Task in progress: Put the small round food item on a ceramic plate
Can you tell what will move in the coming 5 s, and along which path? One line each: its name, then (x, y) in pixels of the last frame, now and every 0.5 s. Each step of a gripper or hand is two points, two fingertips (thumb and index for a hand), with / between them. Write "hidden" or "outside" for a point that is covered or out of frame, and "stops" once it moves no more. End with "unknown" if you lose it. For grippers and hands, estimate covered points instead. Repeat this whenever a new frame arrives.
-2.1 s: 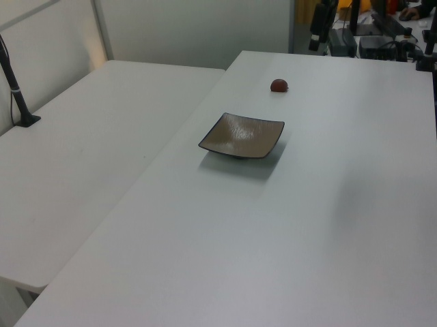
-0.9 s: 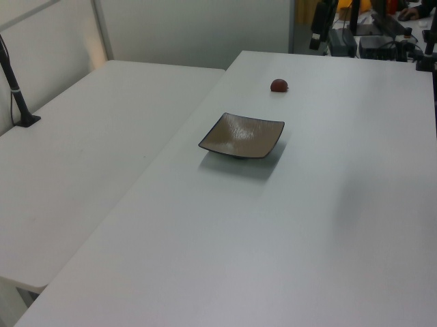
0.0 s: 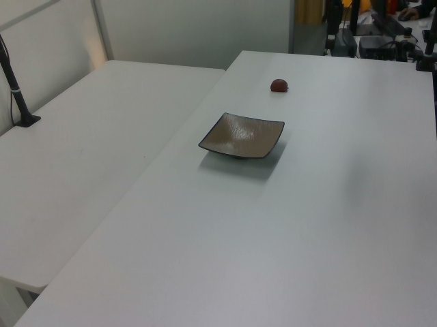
small round reddish-brown food item: (279, 86) (279, 86) (279, 86) (279, 86) (279, 86) (279, 86) (279, 86) (278, 86) (276, 79) (271, 55) (283, 38)
human hand: (406, 16)/(399, 18) (406, 16)/(399, 18) (406, 16)/(399, 18) (406, 16)/(399, 18) outside outside outside outside outside outside (423, 24)/(420, 31)
gripper: (332, 39)/(330, 50) (317, 19)/(311, 30) (301, 19)/(290, 30) (292, 36)/(281, 48) (286, 65)/(275, 75) (282, 76)/(271, 87) (280, 83)/(273, 92) (277, 88)/(275, 90) (275, 84)/(274, 85) (268, 56)/(267, 57) (281, 40)/(280, 41)

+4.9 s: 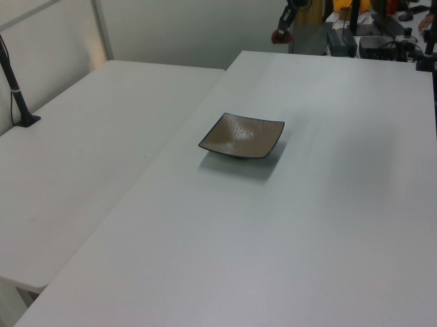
small round reddish-brown food item: (282, 37) (287, 43) (277, 65) (252, 87) (242, 107) (240, 123) (240, 136) (240, 141) stops
gripper: (280, 40)/(279, 41) (284, 46)/(284, 48) (276, 69)/(275, 70) (250, 90)/(250, 91) (239, 111)/(239, 113) (236, 127)/(236, 129) (238, 140)/(237, 142) (240, 139)/(236, 146) (243, 133)/(236, 148) (241, 121)/(233, 136) (270, 74)/(263, 87)

